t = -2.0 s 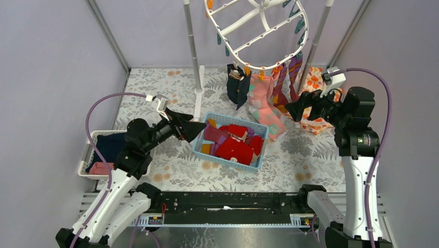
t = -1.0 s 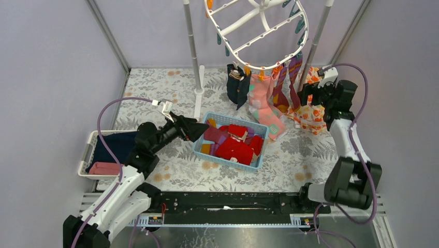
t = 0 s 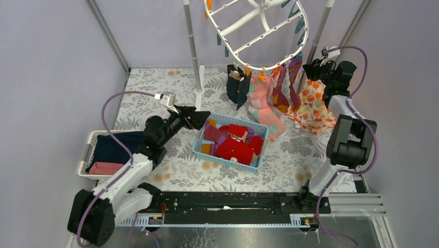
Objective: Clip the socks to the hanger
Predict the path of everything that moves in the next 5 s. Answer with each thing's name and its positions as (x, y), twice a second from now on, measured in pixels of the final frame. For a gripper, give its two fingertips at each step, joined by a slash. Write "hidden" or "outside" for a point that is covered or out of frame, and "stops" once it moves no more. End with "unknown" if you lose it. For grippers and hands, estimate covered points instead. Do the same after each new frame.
white and grey rack stand: (254, 48) (259, 49) (261, 49) (263, 48) (264, 48) (260, 49) (247, 54) (238, 61) (230, 69) (230, 71) (231, 73)
white round clip hanger: (257, 22) (263, 23) (269, 22) (269, 21) (270, 21) (268, 23) (256, 27) (239, 32) (222, 37) (222, 38) (225, 40)
dark navy socks: (238, 85) (241, 86) (243, 84) (243, 83) (244, 82) (243, 85) (234, 91) (232, 98) (230, 104) (237, 106) (239, 108)
purple and maroon striped socks: (287, 86) (290, 86) (293, 86) (293, 86) (294, 86) (293, 86) (288, 89) (279, 88) (270, 86) stops
robot's left gripper: (197, 107)/(210, 111) (186, 74)/(200, 78) (196, 54)/(207, 62) (200, 47)/(207, 52) (197, 44)/(206, 49) (200, 52)/(203, 54) (188, 68)/(192, 70) (172, 84)/(176, 85) (173, 88)/(177, 89) (175, 93)/(179, 94) (178, 97)/(182, 98)
robot's right gripper: (304, 64)/(309, 62) (312, 66)/(316, 64) (314, 66)/(318, 64) (314, 66)/(319, 65) (314, 67)/(318, 65) (313, 67)/(317, 65) (298, 63)/(302, 61) (274, 61)/(280, 57) (278, 67)/(292, 57) (287, 101)/(298, 85) (258, 114)/(262, 103)

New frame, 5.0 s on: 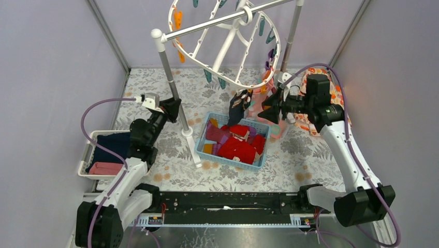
light blue basket: (233, 141) (234, 141) (234, 141) (240, 140) (244, 138) stops
red sock with white trim: (237, 149) (238, 149) (238, 149) (243, 147) (247, 146) stops
dark navy socks: (239, 108) (238, 109) (239, 109) (237, 104) (232, 100) (234, 107) (236, 109) stops
pink patterned socks: (262, 110) (263, 111) (263, 111) (264, 106) (264, 103) (264, 103) (264, 103) stops
purple and maroon striped socks: (271, 85) (271, 85) (271, 86) (269, 78) (265, 75) (265, 78) (264, 78) (264, 76) stops
robot's left gripper: (178, 97)/(181, 98) (178, 99)/(182, 100) (178, 101)/(182, 102) (182, 104)/(185, 105) (189, 111)/(193, 112) (183, 111)/(191, 114) (174, 112)/(185, 117) (183, 123)/(194, 134) (201, 135)/(208, 142) (220, 146)/(231, 157) (221, 137)/(234, 145)
robot's right gripper: (258, 115)/(262, 104) (290, 85)/(300, 80) (277, 69)/(286, 67) (267, 49)/(272, 47) (256, 46)/(261, 42) (263, 58)/(275, 51) (280, 73)/(294, 62) (262, 113)/(267, 99) (255, 128)/(260, 116) (257, 149)/(259, 130) (255, 148)/(257, 131)

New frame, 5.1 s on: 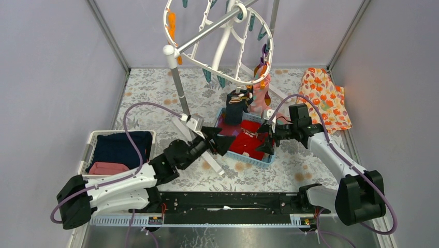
red sock with white trim: (247, 145) (247, 145) (248, 144) (250, 143) (252, 141) (254, 144) (255, 150) (255, 154) (254, 155) (251, 159) (244, 168)
robot's left gripper: (223, 129)/(236, 137) (224, 112)/(240, 121) (224, 134)/(237, 143) (222, 143)/(234, 151) (224, 145)/(233, 159) (231, 143)/(239, 158) (236, 143)/(238, 145) (243, 155)/(245, 151) (253, 152)/(252, 150) (249, 153)/(249, 153) (242, 166)/(242, 166)
robot's right gripper: (255, 150)/(256, 133) (254, 151)/(253, 132) (248, 148)/(246, 138) (248, 140)/(248, 140) (257, 124)/(257, 124) (261, 134)/(261, 134) (261, 145)/(261, 145) (261, 147)/(261, 147) (260, 151)/(260, 151) (264, 166)/(258, 148) (258, 158)/(254, 139)

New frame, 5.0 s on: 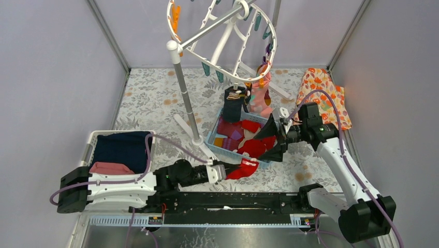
red sock with white trim: (244, 168) (252, 149) (249, 151) (254, 153) (255, 154) (255, 154) (253, 153) (253, 153) (252, 153) (253, 152) (255, 149)
robot's left gripper: (242, 166)/(242, 166) (242, 153)/(242, 153) (243, 151)/(243, 152) (228, 147)/(237, 168) (250, 155)/(255, 167) (254, 158)/(254, 158) (248, 152)/(248, 152) (243, 147)/(243, 147) (235, 139)/(243, 149) (219, 128)/(232, 140) (220, 101)/(235, 103)
robot's right gripper: (258, 158)/(254, 139) (256, 158)/(250, 141) (251, 151)/(251, 151) (260, 148)/(260, 148) (261, 151)/(261, 151) (261, 156)/(259, 152) (257, 156)/(254, 137) (252, 148)/(251, 138) (254, 147)/(254, 147) (255, 134)/(255, 134) (254, 137)/(254, 137)

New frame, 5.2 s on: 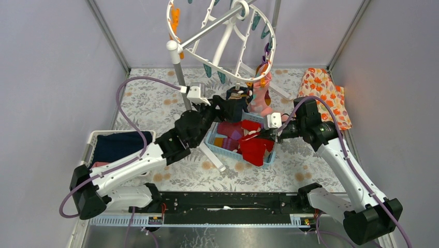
red sock with white trim: (255, 149) (255, 148) (255, 148) (255, 148) (255, 148) (255, 148) (253, 146) (249, 143) (245, 138) (244, 125) (244, 126)
dark navy socks: (237, 104) (237, 104) (237, 104) (237, 104) (238, 105) (242, 106) (242, 105) (242, 104) (242, 102) (244, 101) (248, 101)
robot's left gripper: (220, 99)/(235, 100) (212, 89)/(228, 91) (215, 82)/(230, 86) (217, 78)/(232, 82) (218, 72)/(231, 77) (216, 67)/(230, 71) (219, 66)/(230, 69) (224, 70)/(229, 71) (226, 69)/(229, 69) (221, 68)/(231, 69) (218, 69)/(230, 70)
robot's right gripper: (254, 137)/(254, 137) (254, 136)/(254, 135) (254, 136)/(254, 136) (254, 136)/(254, 136) (254, 136)/(254, 136) (254, 136)/(254, 136) (254, 136)/(254, 136) (254, 136)/(254, 136) (249, 127)/(249, 127) (247, 119)/(247, 119) (247, 120)/(247, 120)

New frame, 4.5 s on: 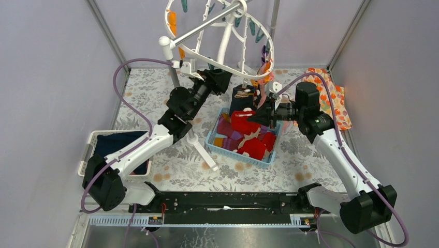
purple and maroon striped socks: (263, 72) (259, 69) (254, 66) (256, 66) stops
robot's left gripper: (221, 69)/(231, 69) (218, 69)/(230, 70) (222, 70)/(232, 72) (222, 85)/(233, 88) (213, 81)/(226, 84) (212, 71)/(224, 74) (210, 67)/(223, 69) (210, 81)/(222, 84) (225, 92)/(235, 95) (229, 80)/(241, 82) (227, 73)/(239, 74)

